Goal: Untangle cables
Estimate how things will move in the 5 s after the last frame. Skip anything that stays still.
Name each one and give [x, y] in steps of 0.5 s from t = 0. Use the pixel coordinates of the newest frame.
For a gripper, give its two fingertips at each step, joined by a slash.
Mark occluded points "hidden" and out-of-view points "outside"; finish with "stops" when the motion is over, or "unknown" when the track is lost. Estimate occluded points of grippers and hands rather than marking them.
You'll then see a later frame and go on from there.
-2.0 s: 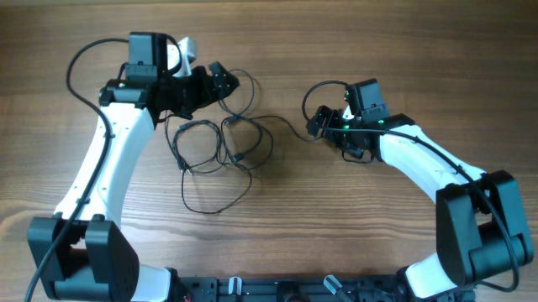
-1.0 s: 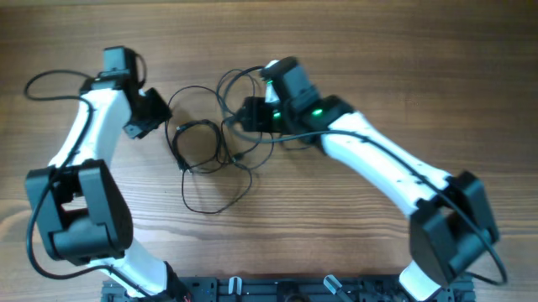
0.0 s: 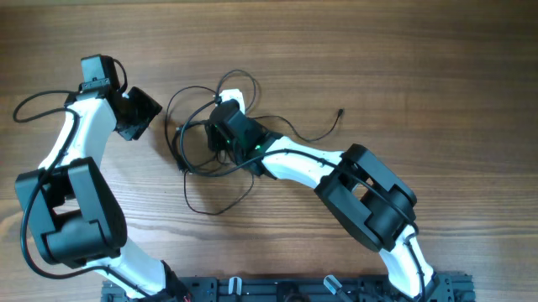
thin black USB cable: [211, 163] [211, 163] [212, 164] [212, 167] [212, 167] [213, 149] [232, 129] [243, 113] [255, 91] [269, 78] [289, 100]
black cable with small plug: [269, 136] [269, 136] [269, 136] [269, 136] [269, 136] [269, 136] [270, 136] [272, 134] [275, 131] [277, 127] [277, 122]
black cable with large plug: [214, 119] [214, 120] [214, 120] [213, 122] [213, 122] [213, 122] [218, 120] [220, 119] [223, 117] stops
robot's left gripper: [148, 125]/[160, 110] [149, 124]/[161, 109] [149, 124]/[161, 109] [151, 122]/[162, 108] [153, 121]/[164, 107] [169, 110]/[179, 98] [185, 101]/[201, 86] [189, 98]/[203, 85] [192, 97]/[204, 85] [203, 99]/[219, 90] [205, 102]/[227, 93]
robot's right gripper: [206, 126]/[221, 123] [197, 116]/[211, 114] [202, 128]/[215, 125] [204, 134]/[209, 133] [206, 134]/[208, 134] [213, 102]/[213, 102] [257, 97]/[258, 97] [250, 57]/[250, 57] [282, 20]/[282, 20] outside [341, 55]/[341, 55]

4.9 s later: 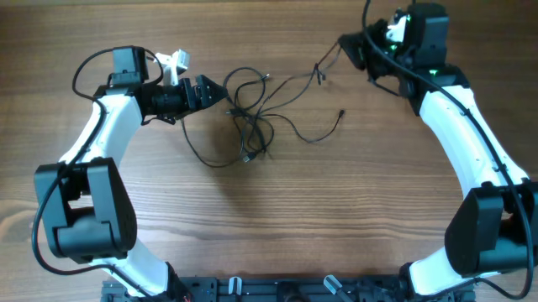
thin black USB cable: [286, 96] [301, 114] [305, 120] [304, 120] [304, 120] [322, 107] [352, 86] [408, 64] [471, 129] [450, 157] [422, 147]
black cable with small plug: [277, 122] [277, 122] [277, 122] [277, 122] [277, 122] [273, 118] [266, 111] [268, 109] [274, 113] stops
black cable with large plug: [227, 117] [227, 117] [227, 119] [227, 121] [227, 122] [224, 121] [220, 120] [216, 121] stops
robot's left gripper: [205, 102]/[226, 93] [205, 103]/[228, 94] [215, 102]/[235, 97] [242, 125]/[265, 131] [226, 121]/[250, 128] [235, 128]/[237, 129] [197, 117]/[199, 117] [169, 122]/[170, 121] [169, 122]/[172, 121] stops
robot's right gripper: [340, 42]/[340, 43] [364, 103]/[364, 103] [365, 114]/[365, 114] [362, 114]/[362, 114] [361, 114]/[362, 114] [361, 112]/[361, 112] [369, 87]/[369, 87] outside outside [535, 56]/[535, 56] [487, 121]/[488, 121]

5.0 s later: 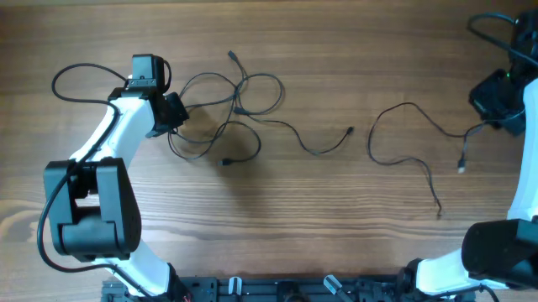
thin black USB cable: [422, 147] [399, 157] [397, 160] [397, 158] [397, 158] [397, 160] [408, 118] [452, 100] [472, 99] [463, 100] [465, 102]
robot's right gripper: [487, 121]/[488, 121] [444, 147]/[444, 148] [400, 151]/[414, 176] [379, 156]/[386, 179] [384, 158]/[389, 175] [396, 167]/[396, 168] [425, 106]/[426, 106] [529, 43]/[530, 43] [514, 87]/[514, 87] [476, 91]/[518, 106] [419, 78]/[453, 91]

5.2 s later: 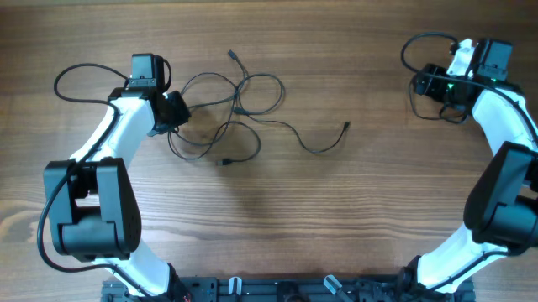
thin black USB cable: [467, 102] [476, 102] [485, 102] stops
robot's left gripper: [172, 121]/[181, 117] [172, 121]/[181, 117] [172, 121]/[181, 117] [174, 121]/[183, 116] [176, 119]/[184, 115] [172, 123]/[198, 111] [157, 95]/[182, 79] [141, 109]/[155, 98] [139, 122]/[146, 115] [118, 143]/[138, 111] [135, 140]/[155, 110]
robot's right gripper: [413, 80]/[433, 88] [395, 93]/[401, 95] [423, 109]/[432, 112] [417, 114]/[454, 125] [365, 92]/[391, 109] [315, 120]/[339, 132] [267, 144]/[292, 146] [262, 141]/[266, 141] [247, 104]/[258, 106] [202, 140]/[225, 137] [194, 144]/[218, 144]

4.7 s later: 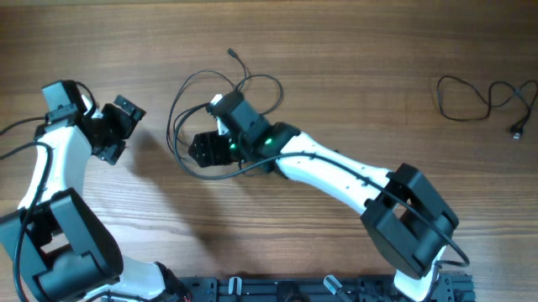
black cable with small plug: [267, 120] [267, 120] [267, 120] [267, 120] [265, 121] [263, 122] [266, 128] [269, 137] stops
black cable with large plug: [213, 121] [213, 121] [213, 121] [212, 121] [217, 107] [234, 87] [291, 75] [334, 81] [296, 91] [263, 109] [256, 119]
robot's left gripper: [127, 144]/[146, 113] [139, 136]/[159, 106] stops
robot's right gripper: [190, 151]/[216, 146] [189, 139]/[215, 143] [190, 142]/[211, 147] [198, 140]/[212, 144] [193, 119]/[194, 119] [204, 77]/[205, 77] [308, 53]/[309, 53] [350, 56]/[350, 56] [313, 71]/[314, 71] [279, 85]/[282, 85] [210, 119]/[211, 119]

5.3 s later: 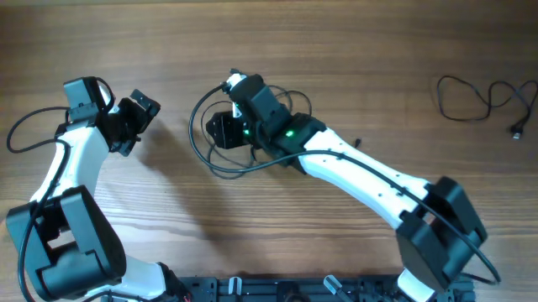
robot's right gripper: [208, 128]/[224, 124] [226, 139]/[241, 137] [233, 144]/[248, 142] [237, 146]/[246, 145] [229, 129]/[247, 126] [238, 133]/[259, 130] [236, 136]/[255, 132] [239, 135]/[252, 133] [243, 134]/[248, 133] [247, 138]/[250, 137] [238, 138]/[255, 135]

